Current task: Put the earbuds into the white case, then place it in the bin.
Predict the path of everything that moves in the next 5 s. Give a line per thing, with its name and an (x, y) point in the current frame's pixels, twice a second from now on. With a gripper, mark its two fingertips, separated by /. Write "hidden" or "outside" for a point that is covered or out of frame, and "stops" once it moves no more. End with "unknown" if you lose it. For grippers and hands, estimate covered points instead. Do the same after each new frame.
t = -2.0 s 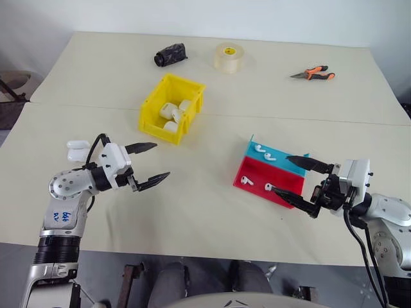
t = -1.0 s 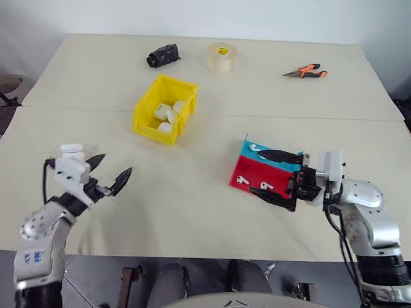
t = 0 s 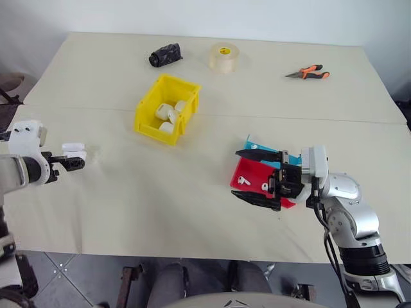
white earbud charging case: (74, 153) (73, 154) (75, 154) (91, 155) (146, 162) (181, 180) (216, 197) (226, 204) (226, 201) (226, 201) (214, 199)
left gripper: (59, 160)/(84, 164) (64, 158)/(91, 160) (67, 157)/(94, 159) (82, 157)/(106, 162) (138, 157)/(160, 173) (178, 170)/(192, 193) (217, 182)/(225, 214) (229, 189)/(234, 221) (229, 186)/(234, 219) (229, 186)/(234, 219) (216, 185)/(223, 216)
right gripper: (235, 153)/(231, 191) (236, 159)/(231, 198) (236, 162)/(231, 200) (240, 164)/(234, 202) (253, 164)/(245, 200) (265, 167)/(256, 202) (276, 171)/(266, 203) (275, 172)/(268, 198) (274, 178)/(270, 187) (270, 180)/(267, 188) (263, 173)/(255, 195)

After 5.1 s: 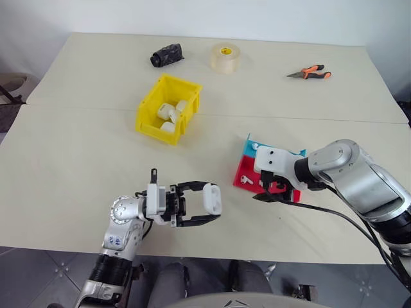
right gripper: (262, 172)/(252, 197) (264, 173)/(256, 193) (270, 176)/(265, 186) (271, 180)/(266, 188) (267, 185)/(261, 195) (271, 180)/(266, 186) (263, 180)/(258, 187) (261, 179)/(255, 190) (260, 178)/(252, 193) (260, 180)/(253, 192) (260, 182)/(257, 189)

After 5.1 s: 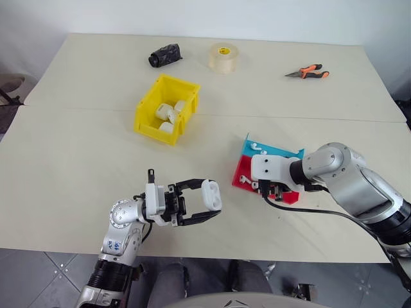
white earbud charging case: (211, 195) (214, 188) (217, 180) (221, 172) (224, 172) (227, 171) (228, 172) (219, 176) (209, 181) (219, 185) (225, 186)
white earbud: (257, 185) (257, 177) (257, 165) (254, 151) (246, 154) (238, 158) (234, 163) (223, 169) (213, 175) (223, 179) (228, 179)
left gripper: (213, 181)/(221, 210) (215, 174)/(223, 204) (218, 166)/(226, 197) (222, 159)/(230, 191) (224, 159)/(233, 192) (227, 160)/(236, 192) (228, 160)/(237, 193) (219, 164)/(228, 196) (210, 169)/(218, 199) (220, 171)/(228, 202) (226, 173)/(233, 204)
right gripper: (260, 183)/(258, 189) (259, 173)/(255, 180) (258, 160)/(253, 168) (254, 145)/(247, 155) (246, 148)/(239, 157) (239, 151)/(231, 160) (236, 149)/(228, 166) (263, 158)/(252, 185) (297, 167)/(285, 198) (285, 141)/(276, 168) (275, 133)/(269, 157)

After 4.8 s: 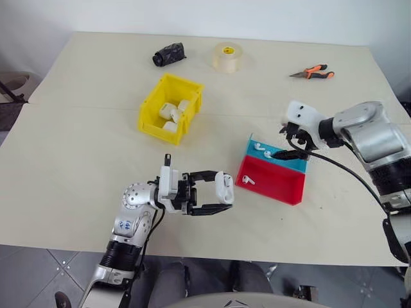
white earbud charging case: (224, 188) (226, 184) (225, 183) (225, 183) (225, 183) (229, 167) (236, 147) (238, 143) (230, 139) (217, 145) (226, 152)
white earbud: (227, 181) (229, 177) (229, 176) (228, 176) (228, 176) (232, 160) (240, 141) (241, 137) (232, 134) (220, 140) (229, 146)
white earbud: (269, 155) (265, 154) (265, 153) (266, 153) (266, 153) (265, 136) (250, 135) (243, 139) (237, 141) (224, 148) (234, 156)
left gripper: (225, 174)/(232, 205) (227, 171)/(235, 201) (227, 169)/(235, 200) (226, 169)/(235, 200) (226, 169)/(234, 200) (228, 154)/(238, 183) (235, 136)/(246, 164) (236, 134)/(247, 160) (228, 132)/(239, 157) (216, 136)/(225, 161) (225, 142)/(235, 169)
right gripper: (280, 132)/(271, 156) (268, 135)/(265, 158) (263, 142)/(261, 157) (263, 145)/(262, 157) (263, 149)/(263, 156) (263, 131)/(260, 139) (251, 129)/(247, 136) (247, 137)/(241, 145) (250, 146)/(242, 156) (256, 152)/(253, 157) (246, 150)/(245, 153)

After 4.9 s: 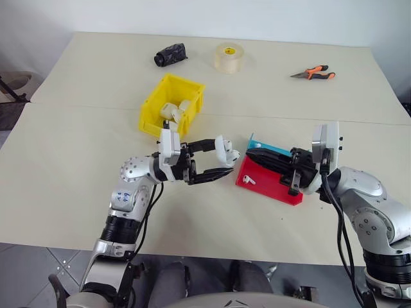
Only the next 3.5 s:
white earbud charging case: (225, 152) (230, 151) (221, 164) (229, 170) (218, 169) (191, 162) (153, 115) (160, 110)
white earbud: (228, 146) (233, 145) (225, 158) hidden hidden hidden hidden hidden
white earbud: (234, 155) (236, 157) (226, 170) hidden hidden hidden hidden hidden
left gripper: (223, 142)/(234, 169) (229, 141)/(239, 168) (222, 153)/(226, 179) (229, 158)/(234, 185) (219, 157)/(224, 182) (190, 152)/(199, 174) (147, 110)/(165, 122) (150, 95)/(174, 108)
right gripper: (247, 150)/(246, 153) (242, 150)/(241, 153) (246, 151)/(245, 154) (223, 161)/(222, 164) (253, 167)/(252, 170) (271, 163)/(267, 173) (279, 145)/(262, 169) (276, 138)/(254, 163)

